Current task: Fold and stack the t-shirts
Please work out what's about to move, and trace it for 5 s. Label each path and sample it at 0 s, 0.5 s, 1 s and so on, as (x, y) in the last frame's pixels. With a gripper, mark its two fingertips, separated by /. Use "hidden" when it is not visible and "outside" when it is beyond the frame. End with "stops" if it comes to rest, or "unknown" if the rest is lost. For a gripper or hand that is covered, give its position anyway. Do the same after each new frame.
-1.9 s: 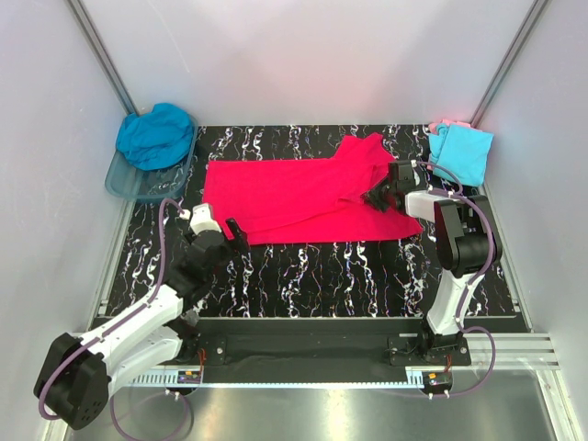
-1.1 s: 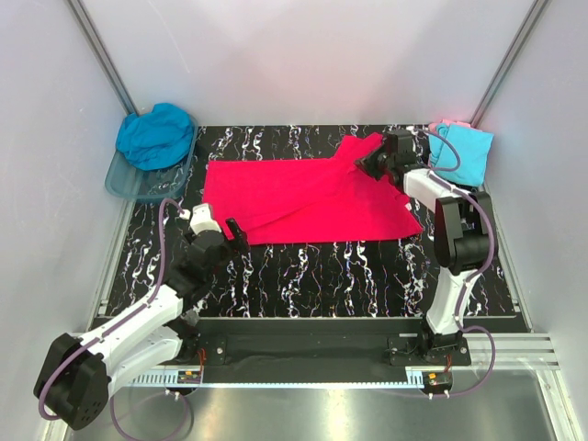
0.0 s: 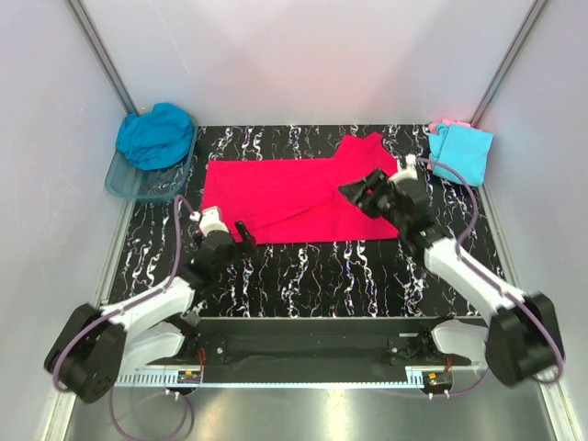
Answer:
left gripper: (256, 248)/(239, 258) (264, 223)/(244, 233) (238, 231)/(220, 244) (231, 234)/(213, 248) (230, 235)/(213, 248) (225, 237)/(216, 245) (222, 231)/(219, 235) (222, 215)/(219, 219) (222, 209)/(219, 213) (221, 206)/(218, 210) (218, 205)/(215, 209)
right gripper: (338, 189)/(361, 210) (354, 241)/(375, 262) (356, 249)/(373, 270) (356, 251)/(373, 272) stops

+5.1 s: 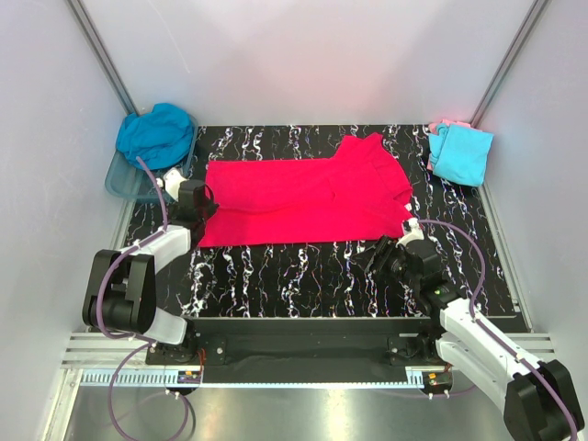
left gripper: (218, 205)/(215, 209) (217, 204)/(212, 210) (220, 200)/(205, 217) (258, 212)/(241, 231) (254, 238)/(237, 253) (233, 193)/(217, 209) (215, 154)/(199, 170) (212, 152)/(197, 165) (213, 143)/(196, 156) (233, 155)/(212, 164) (239, 167)/(217, 174)
right gripper: (354, 255)/(371, 274) (354, 255)/(371, 274) (355, 255)/(371, 274) (343, 169)/(365, 189) (387, 130)/(403, 148) (392, 134)/(408, 152) (393, 137)/(408, 155) (391, 139)/(406, 157) (390, 140)/(404, 158) (384, 144)/(398, 161) (382, 147)/(396, 163)

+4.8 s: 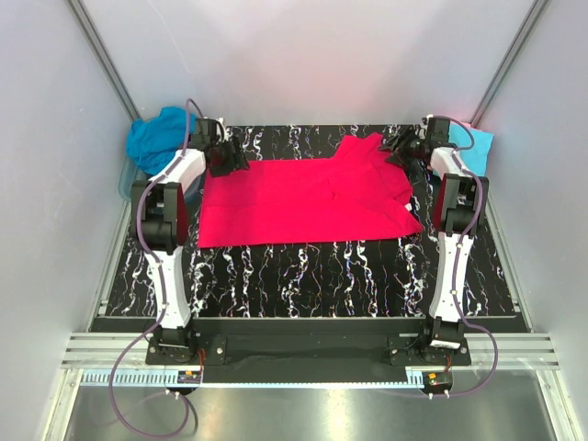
left gripper: (249, 167)/(226, 174) (220, 166)/(200, 174) (218, 166)/(198, 174) (222, 158)/(204, 164) (226, 164)/(208, 168) (228, 166)/(209, 170) (226, 161)/(209, 166) (224, 155)/(207, 160) (225, 155)/(208, 161) (230, 151)/(212, 158) (244, 141)/(221, 153)
right gripper: (379, 148)/(392, 163) (389, 145)/(402, 163) (396, 141)/(410, 159) (394, 137)/(409, 156) (391, 136)/(407, 155) (391, 134)/(406, 154) (390, 134)/(406, 154) (390, 135)/(405, 156) (390, 142)/(405, 161) (397, 141)/(412, 160) (408, 142)/(422, 161)

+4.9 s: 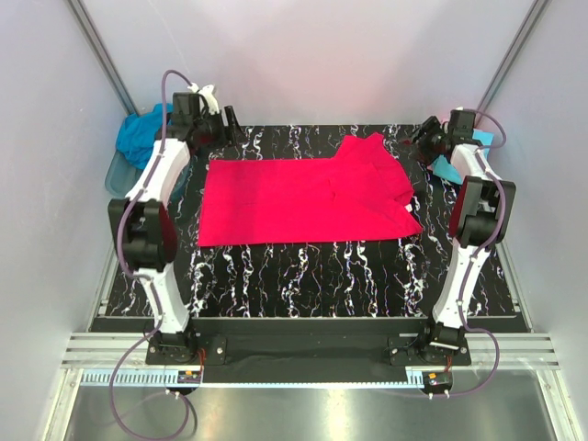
red t-shirt: (312, 198) (312, 198) (312, 198) (316, 196) (321, 195) (328, 193) (335, 191) stops
left gripper: (244, 141)/(221, 152) (243, 144)/(221, 160) (246, 149)/(224, 164) (243, 153)/(222, 167) (240, 157)/(221, 170) (241, 159)/(221, 170) (241, 159)/(221, 169) (240, 158)/(220, 165) (220, 156)/(202, 164) (229, 150)/(211, 160) (233, 146)/(214, 158)
right gripper: (407, 141)/(421, 160) (414, 154)/(427, 173) (406, 165)/(420, 182) (410, 165)/(419, 175) (414, 164)/(417, 168) (421, 163)/(424, 167) (425, 158)/(431, 167) (420, 142)/(431, 162) (404, 126)/(422, 145) (397, 132)/(411, 154) (413, 114)/(428, 136)

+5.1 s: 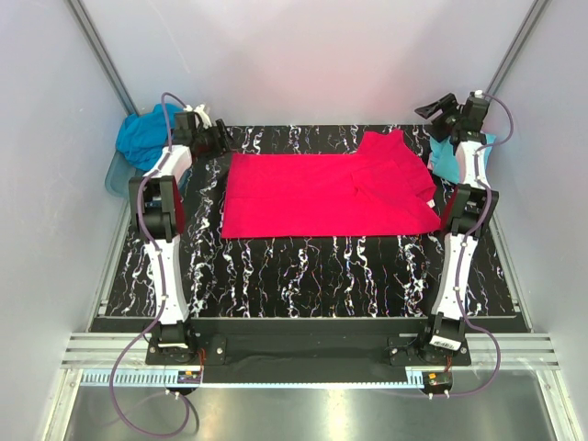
red t-shirt: (335, 191) (335, 191) (335, 191) (335, 191) (335, 191) (335, 191) (335, 191) (335, 191) (336, 196) (332, 211) (328, 221)
left gripper: (233, 145)/(215, 158) (237, 142)/(218, 156) (246, 131)/(226, 149) (234, 196)/(218, 216) (229, 230)/(214, 248) (232, 233)/(217, 251) (233, 228)/(220, 246) (231, 230)/(222, 242) (225, 234)/(222, 239) (219, 251)/(216, 255) (215, 266)/(212, 271)
right gripper: (415, 111)/(431, 133) (410, 121)/(424, 144) (411, 102)/(427, 126) (411, 183)/(426, 209) (415, 232)/(427, 256) (422, 235)/(430, 258) (426, 224)/(430, 247) (427, 225)/(428, 239) (429, 234)/(429, 240) (428, 250)/(428, 255) (425, 261)/(425, 267)

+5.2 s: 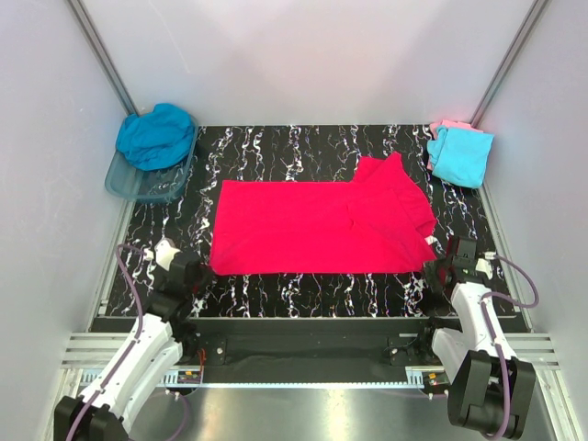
left gripper: (213, 269)/(210, 274) (215, 264)/(205, 283) (232, 228)/(217, 251) (228, 185)/(212, 204) (210, 161)/(193, 174) (226, 178)/(211, 190) (226, 179)/(210, 190) (227, 178)/(212, 189) (229, 177)/(215, 187) (229, 183)/(223, 187) (229, 183)/(224, 187)
right gripper: (424, 264)/(424, 269) (420, 246)/(428, 273) (402, 192)/(414, 221) (402, 152)/(415, 178) (417, 147)/(429, 166) (405, 160)/(417, 178) (403, 156)/(416, 174) (401, 153)/(413, 171) (398, 151)/(410, 168) (396, 152)/(407, 166) (398, 155)/(401, 160)

